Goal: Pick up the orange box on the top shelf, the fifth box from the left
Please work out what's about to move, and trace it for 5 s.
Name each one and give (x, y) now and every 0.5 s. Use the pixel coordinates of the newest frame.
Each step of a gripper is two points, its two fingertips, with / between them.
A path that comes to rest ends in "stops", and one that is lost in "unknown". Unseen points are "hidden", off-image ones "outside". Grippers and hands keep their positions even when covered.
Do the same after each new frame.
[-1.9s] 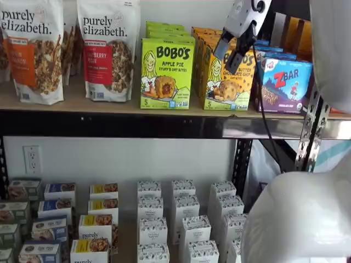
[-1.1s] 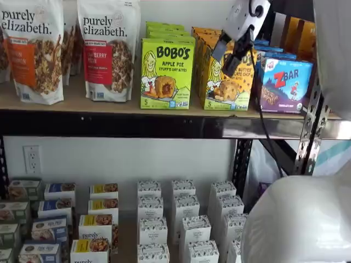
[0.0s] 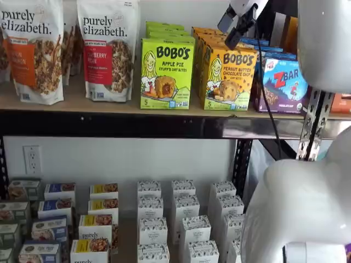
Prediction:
robot gripper: (222, 30)/(230, 47) (222, 29)/(229, 47) (224, 32)/(232, 48) (227, 35)/(236, 50) (231, 38)/(240, 51) (230, 43)/(240, 58) (229, 47)/(239, 65) (230, 49)/(238, 68) (230, 51)/(238, 71) (231, 52)/(240, 72) (232, 53)/(241, 73)

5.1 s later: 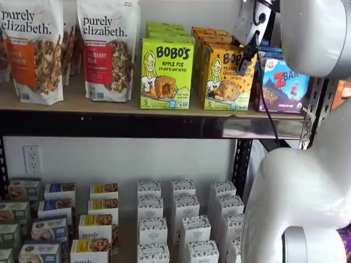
orange Bobo's oat bites box: (228, 77) (228, 77) (228, 77) (228, 77) (228, 77) (228, 77) (229, 78) (234, 83) (237, 93) (241, 96) (245, 97)
robot gripper: (232, 53)/(241, 73) (233, 54)/(239, 74) (233, 55)/(238, 75) (233, 55)/(238, 75) (232, 56)/(236, 74) (232, 56)/(235, 74) (233, 55)/(236, 73) (237, 62)/(240, 80) (241, 70)/(244, 89) (245, 71)/(249, 91) (249, 72)/(253, 91)

